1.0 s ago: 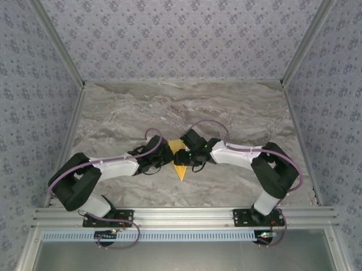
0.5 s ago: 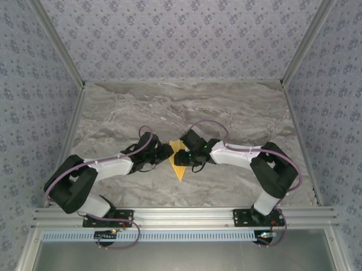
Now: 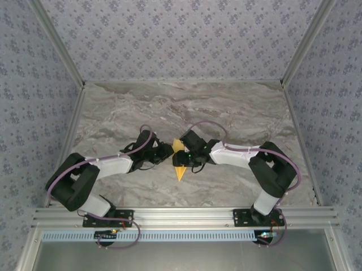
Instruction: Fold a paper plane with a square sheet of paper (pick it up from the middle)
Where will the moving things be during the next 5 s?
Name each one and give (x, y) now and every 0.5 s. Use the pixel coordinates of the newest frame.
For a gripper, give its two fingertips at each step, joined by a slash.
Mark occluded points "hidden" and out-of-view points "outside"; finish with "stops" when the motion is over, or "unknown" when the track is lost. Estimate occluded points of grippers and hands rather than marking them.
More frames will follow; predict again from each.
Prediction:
yellow paper plane: (180, 157) (181, 158) (185, 158) (196, 158) (197, 159) (199, 157) (206, 135) (208, 129) stops
robot's left gripper: (171, 153)/(174, 151) (170, 154)/(172, 152) (155, 156)/(165, 149) (139, 158)/(157, 151) (138, 159)/(156, 151) (138, 158)/(157, 150) (137, 158)/(156, 150) (136, 158)/(155, 151) (119, 131)/(140, 125) (90, 144)/(111, 137) (100, 140)/(121, 136)
robot's right gripper: (175, 163)/(184, 163) (181, 164)/(185, 164) (186, 161)/(186, 161) (199, 158)/(202, 158) (199, 161)/(202, 160) (200, 160)/(202, 160) (207, 133)/(209, 134) (207, 133)/(210, 133) (208, 109)/(224, 112) (253, 131)/(274, 138) (249, 132)/(269, 137)

